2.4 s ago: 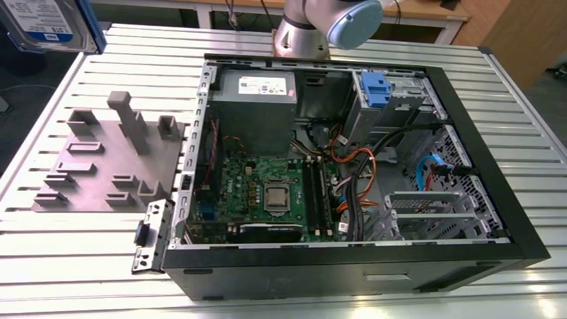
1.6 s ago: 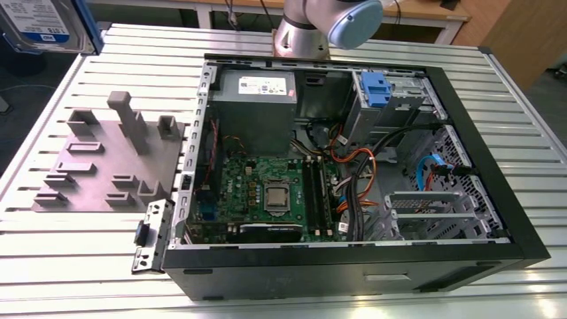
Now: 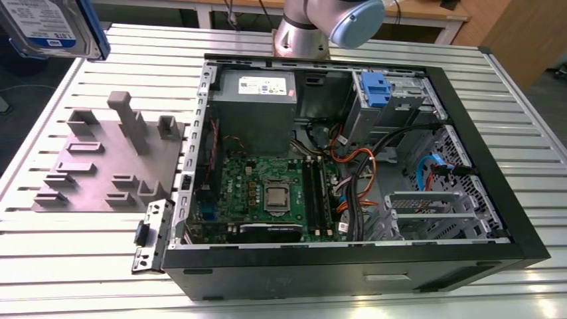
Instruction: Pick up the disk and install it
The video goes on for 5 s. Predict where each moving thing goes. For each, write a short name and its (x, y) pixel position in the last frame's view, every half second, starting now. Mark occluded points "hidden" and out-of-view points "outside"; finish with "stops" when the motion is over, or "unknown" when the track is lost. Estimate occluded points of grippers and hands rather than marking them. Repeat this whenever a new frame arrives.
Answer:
hard disk in blue caddy: (51, 26) (50, 27) (50, 27) (52, 27) (55, 27) (58, 27) (58, 27) (59, 27) stops

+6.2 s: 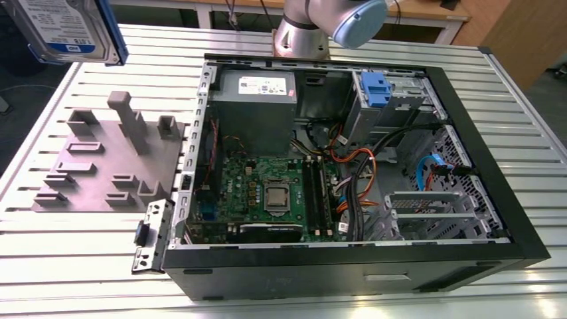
hard disk in blue caddy: (66, 27) (67, 27) (69, 27) (71, 27) (72, 27) (73, 27) (75, 27) (76, 27) (76, 27) (80, 27) (82, 27)

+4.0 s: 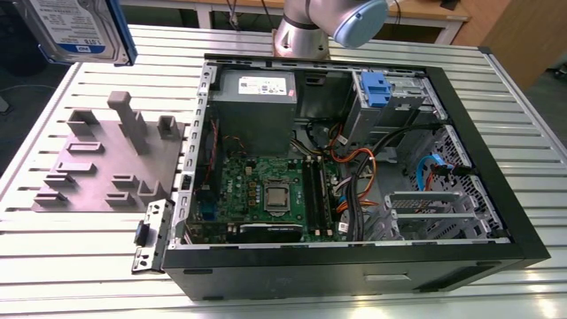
hard disk in blue caddy: (76, 27) (80, 27) (82, 27) (83, 27) (84, 27) (86, 27) (87, 27) (88, 27) stops

